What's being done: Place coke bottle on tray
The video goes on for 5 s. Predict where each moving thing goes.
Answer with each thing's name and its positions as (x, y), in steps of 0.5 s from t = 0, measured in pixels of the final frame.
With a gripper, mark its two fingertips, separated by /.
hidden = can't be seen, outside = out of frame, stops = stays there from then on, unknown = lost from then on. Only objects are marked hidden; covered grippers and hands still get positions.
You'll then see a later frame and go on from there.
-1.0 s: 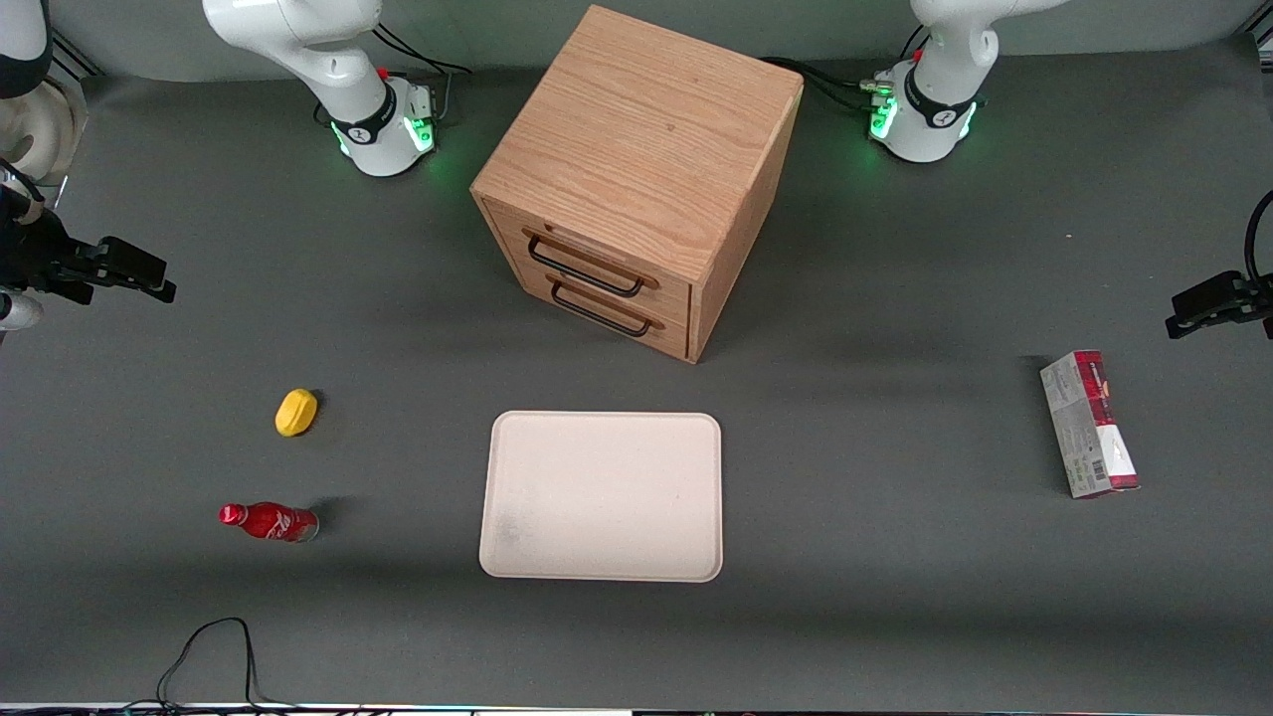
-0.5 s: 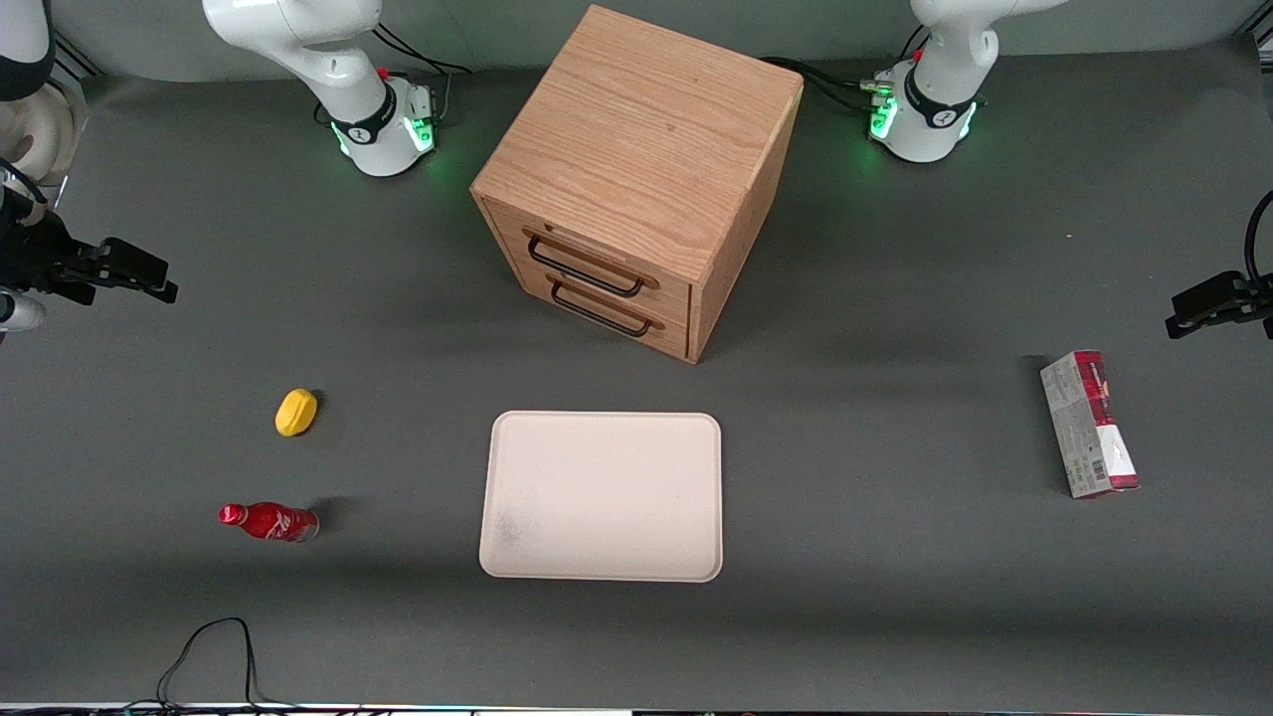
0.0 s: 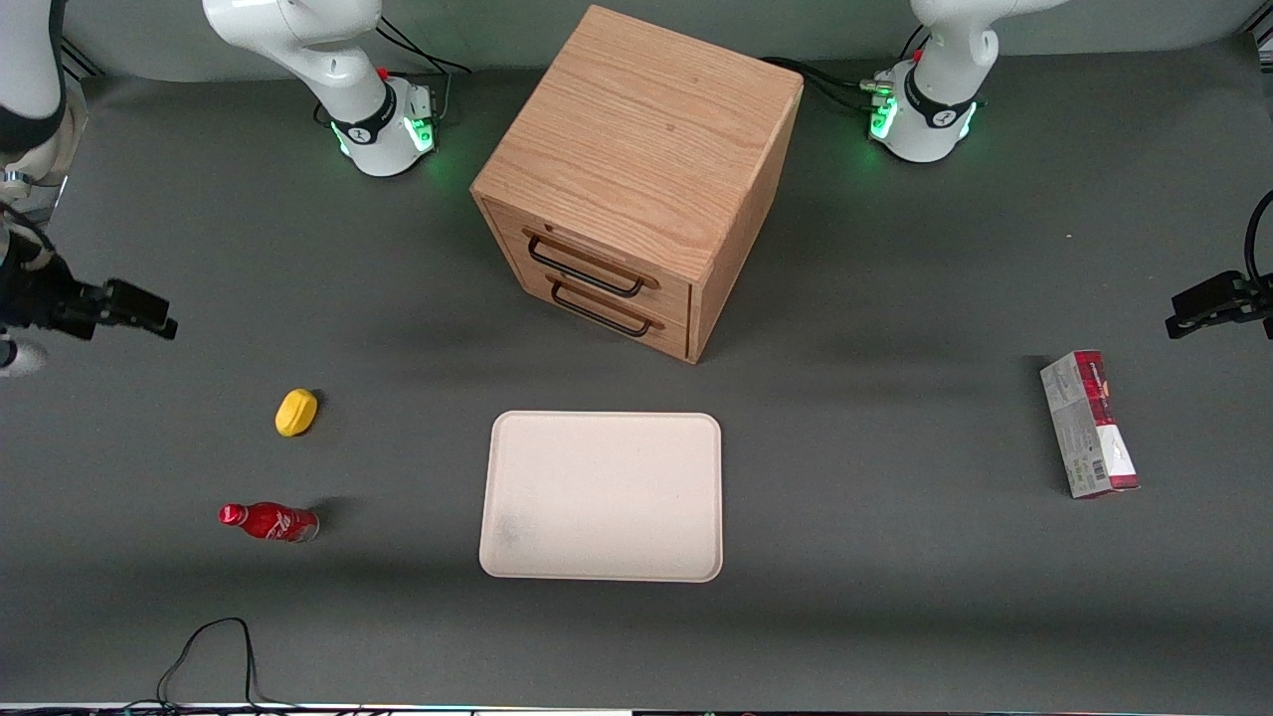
red coke bottle: (274, 521) (274, 521) (274, 521) (274, 521) (274, 521) (274, 521) (262, 523) (264, 498) (359, 476) (475, 515) (506, 526)
gripper: (97, 334)/(173, 333) (98, 456)/(170, 457) (175, 517)/(238, 516) (207, 523)/(266, 519) (223, 518)/(280, 515) (241, 519)/(265, 518) (233, 526)/(256, 524) (189, 494)/(217, 494) (321, 458)/(350, 464) (457, 502)/(483, 507) (481, 513)/(505, 517)

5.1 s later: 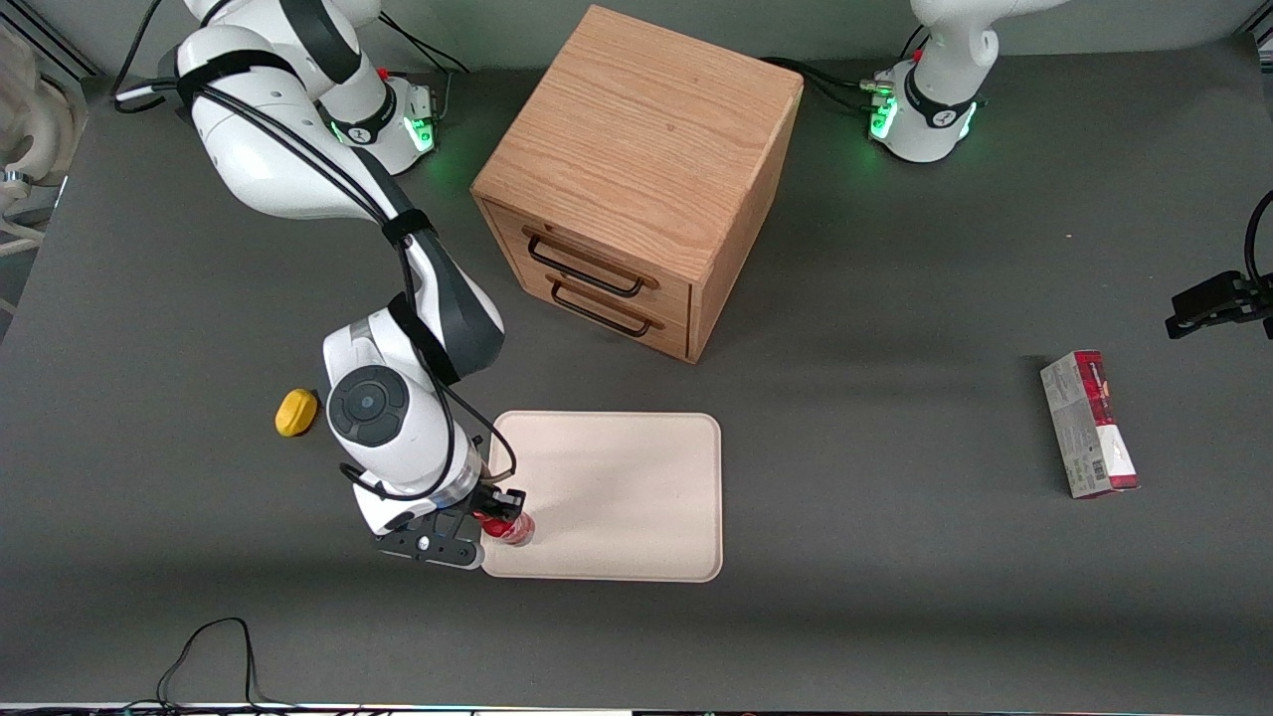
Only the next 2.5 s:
gripper: (482, 512)/(506, 517) (485, 516)/(514, 520) (457, 521)/(517, 530) (352, 486)/(423, 490) (204, 362)/(277, 366) (141, 309)/(211, 318)

